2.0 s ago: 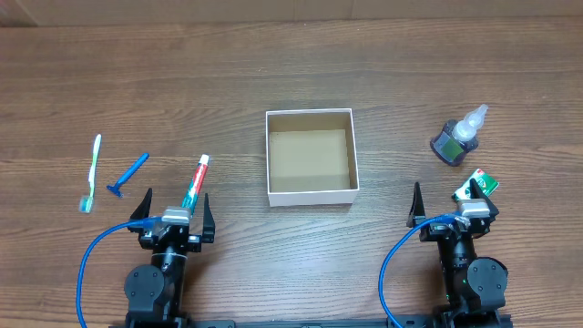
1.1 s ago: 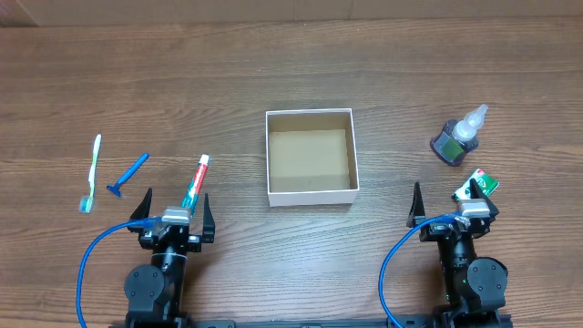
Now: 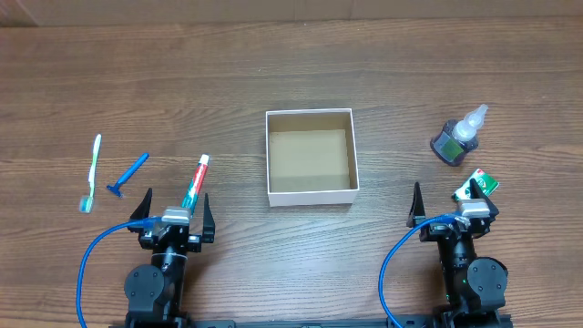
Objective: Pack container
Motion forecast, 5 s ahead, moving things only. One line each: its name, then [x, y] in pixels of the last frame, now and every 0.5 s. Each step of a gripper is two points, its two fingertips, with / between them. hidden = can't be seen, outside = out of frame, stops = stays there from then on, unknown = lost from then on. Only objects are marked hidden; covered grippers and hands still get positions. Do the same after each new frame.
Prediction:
robot's left gripper: [154, 190]/[205, 195] [154, 190]/[205, 195] [163, 191]/[212, 197] [148, 183]/[203, 189] [148, 171]/[203, 174] [157, 172]/[209, 170] stops
robot's right gripper: [417, 184]/[469, 181] [417, 184]/[469, 181] [409, 188]/[456, 185] [415, 163]/[466, 161] [398, 139]/[444, 142] [468, 74]/[510, 102] [464, 93]/[502, 122] [465, 104]/[502, 131] [461, 108]/[485, 125] [467, 112]/[479, 121] [467, 112]/[478, 120]

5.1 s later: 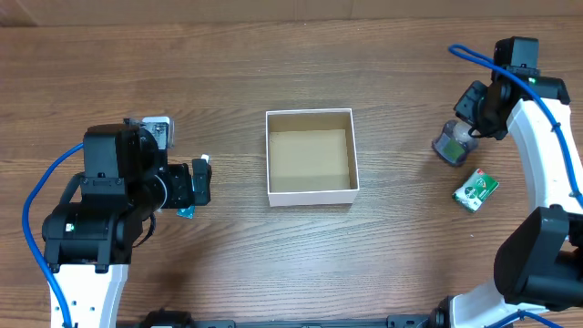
pump soap bottle: [458, 138] [412, 122] [326, 146] [298, 126] [293, 131] stops
robot's right gripper: [466, 113]/[477, 121] [401, 91]/[417, 93] [309, 108]/[323, 105] [283, 104]/[295, 102] [281, 110]/[293, 107] [276, 118]/[311, 112] [405, 72]/[451, 94] [508, 124]/[530, 168] [491, 155]/[510, 195] [486, 154]/[504, 193] [478, 162]/[497, 200]

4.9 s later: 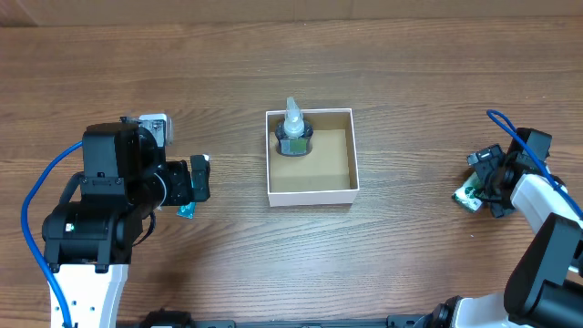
green soap bar packet: [475, 190] [475, 190] [469, 191] [462, 182] [436, 138] [371, 142] [331, 150] [328, 146] stops
robot's left gripper: [156, 170]/[207, 167] [156, 170]/[207, 167] [156, 170]/[207, 167] [156, 168]/[207, 165] [156, 168]/[207, 165] [156, 169]/[207, 166] [156, 170]/[207, 166] [156, 171]/[207, 168] [170, 162]/[215, 152] [181, 188]/[222, 179] [183, 192]/[219, 185]
robot's right gripper: [478, 162]/[497, 200] [476, 166]/[493, 201] [474, 175]/[483, 195] [466, 181]/[477, 201] [425, 100]/[427, 101] [338, 122]/[341, 122] [322, 130]/[347, 131] [406, 84]/[453, 106] [448, 135]/[486, 164] [445, 140]/[483, 168] [446, 140]/[484, 168]

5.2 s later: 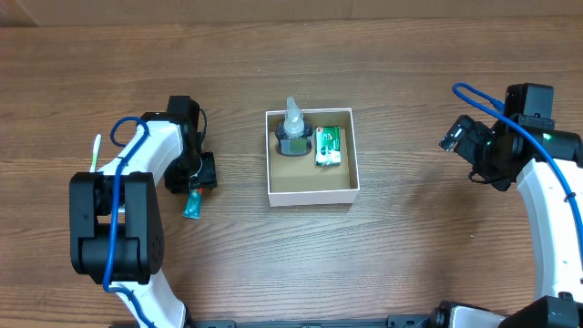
red and teal toothpaste tube: [197, 187] [205, 179] [236, 144] [270, 122] [306, 151] [298, 171] stops
robot's left gripper: [191, 191]/[210, 187] [200, 189]/[202, 188] [207, 161]/[207, 161] [290, 119]/[290, 119] [308, 156]/[308, 156] [292, 154]/[311, 181] [242, 117]/[287, 148] [111, 159]/[159, 142] [110, 153]/[155, 144] [118, 167]/[161, 167] [119, 179]/[160, 178]

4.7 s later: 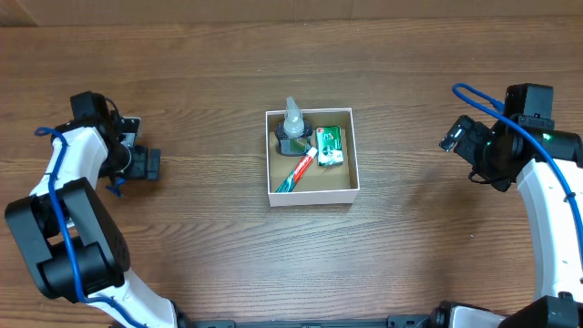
blue razor: [128, 175] [128, 175] [128, 163] [128, 151] hidden hidden [307, 176] stops
robot's left gripper: [116, 172]/[158, 172] [126, 179]/[153, 178] [139, 178]/[140, 178] [135, 157]/[136, 157] [244, 97]/[244, 98] [315, 139]/[316, 140] [292, 126]/[319, 163] [116, 97]/[175, 98] [43, 176]/[85, 149] [74, 184]/[112, 163] [83, 187]/[115, 171]

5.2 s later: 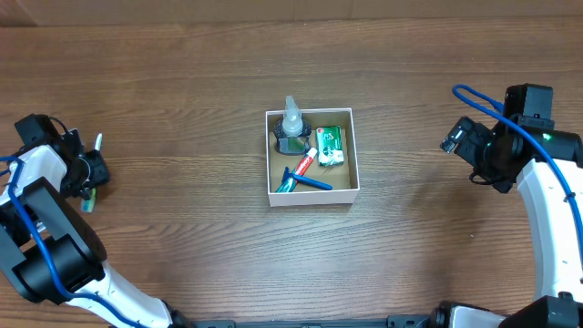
green and white toothbrush: [94, 174] [97, 172] [169, 145] [264, 108] [303, 143] [314, 182] stops
robot's left gripper: [93, 183]/[106, 176] [101, 179]/[102, 179] [107, 140]/[107, 140] [249, 99]/[250, 100] [306, 154]/[306, 155] [283, 148]/[313, 174] [221, 95]/[271, 122] [140, 97]/[196, 95] [122, 127]/[182, 122] [122, 208]/[181, 202] [133, 247]/[188, 239]
robot's right gripper: [447, 142]/[486, 170] [447, 142]/[486, 170] [448, 143]/[487, 170] [448, 143]/[486, 170] [447, 143]/[486, 170] [447, 143]/[486, 170] [438, 139]/[478, 165] [396, 102]/[439, 116] [412, 117]/[458, 129] [425, 189]/[470, 199] [423, 195]/[469, 205]

